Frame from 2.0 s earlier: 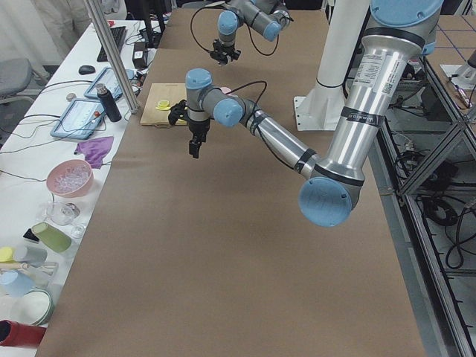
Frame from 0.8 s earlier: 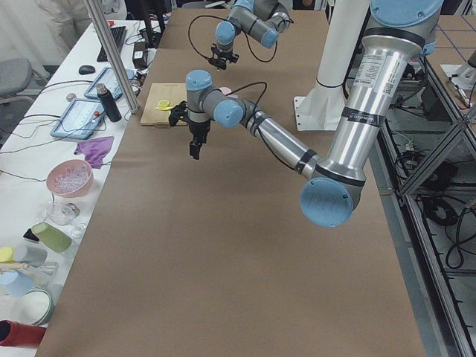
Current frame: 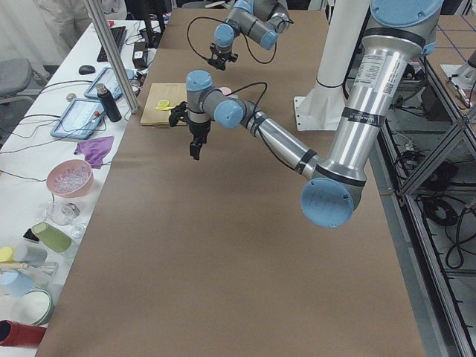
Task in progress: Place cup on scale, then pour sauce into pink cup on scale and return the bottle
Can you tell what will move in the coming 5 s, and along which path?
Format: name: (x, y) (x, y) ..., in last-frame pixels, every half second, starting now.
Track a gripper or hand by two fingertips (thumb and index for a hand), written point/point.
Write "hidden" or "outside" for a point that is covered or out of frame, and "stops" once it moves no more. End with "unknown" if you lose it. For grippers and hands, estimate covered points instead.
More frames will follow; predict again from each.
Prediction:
seated person's left-side hand: outside outside outside outside (40, 22)/(39, 28) (45, 28)/(44, 33) (52, 36)/(52, 41) (49, 50)/(48, 56) (45, 65)/(42, 71) (53, 64)/(53, 69) (60, 64)/(63, 68)

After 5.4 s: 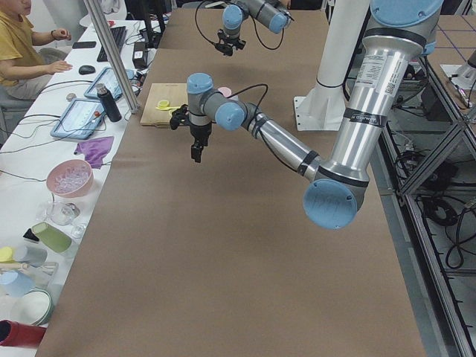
seated person's left-side hand: (67, 63)/(73, 66) (63, 63)/(68, 66) (58, 62)/(63, 65) (55, 60)/(60, 64) (56, 55)/(61, 62) (56, 50)/(61, 58) (54, 41)/(54, 45) (52, 32)/(47, 31) (53, 28)/(47, 26) (58, 33)/(57, 35) (64, 38)/(67, 44)
seated person's right-side hand: (66, 36)/(71, 39) (63, 38)/(67, 41) (60, 40)/(64, 44) (58, 40)/(61, 45) (59, 37)/(62, 42) (60, 35)/(63, 40) (61, 42)/(65, 47) (62, 50)/(66, 54) stops
robot's right gripper: (237, 48)/(226, 43) (237, 45)/(226, 40) (236, 38)/(226, 33) (235, 33)/(226, 29) (234, 32)/(225, 28) (233, 32)/(224, 28) (234, 31)/(225, 28) (231, 33)/(223, 30) stops

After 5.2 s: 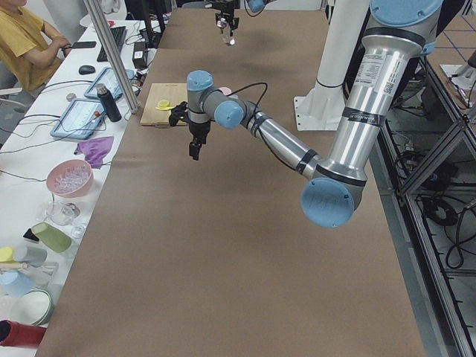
clear glass sauce bottle: (227, 33) (227, 35) (228, 37) (228, 38) (228, 39) (228, 40) (228, 41) (228, 42) (229, 44) stops
seated person's left-side hand: (65, 40)/(71, 47) (75, 50)/(80, 56) (84, 60)/(90, 64) (88, 64)/(94, 69) stops
seated person's right-side hand: (65, 51)/(67, 56) (77, 40)/(81, 42) (88, 29)/(94, 28) (93, 26)/(99, 24) (92, 30)/(98, 27) (91, 33)/(96, 31) (95, 34)/(100, 32) (104, 31)/(110, 30) (109, 30)/(116, 29) stops
robot's right gripper: (231, 36)/(222, 34) (232, 37)/(223, 35) (233, 39)/(224, 38) (232, 41)/(224, 39) (231, 44)/(223, 42) (231, 44)/(223, 42) (232, 44)/(223, 43) (232, 45)/(224, 43) (233, 46)/(224, 45) (235, 47)/(226, 46) (235, 49)/(227, 48)

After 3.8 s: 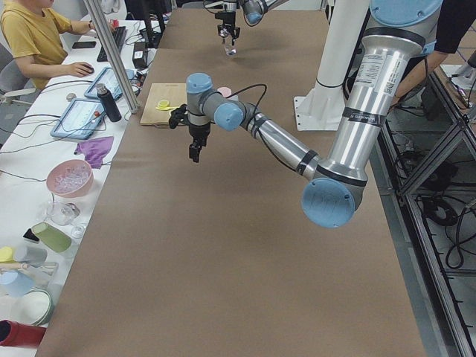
robot's left gripper: (196, 162)/(203, 147) (196, 162)/(203, 147) (196, 162)/(204, 147) (196, 162)/(204, 148) (196, 162)/(204, 148) (196, 162)/(203, 147) (196, 162)/(203, 148) (196, 162)/(203, 147) (196, 162)/(203, 147) (195, 162)/(203, 148) (193, 172)/(202, 156)
robot's right gripper: (232, 45)/(224, 44) (234, 47)/(226, 45) (235, 49)/(227, 47) (235, 49)/(227, 48) (235, 50)/(227, 49) (237, 49)/(227, 48) (238, 43)/(226, 43) (239, 36)/(228, 36) (243, 34)/(232, 33) (244, 29)/(236, 27) (237, 17)/(232, 13)

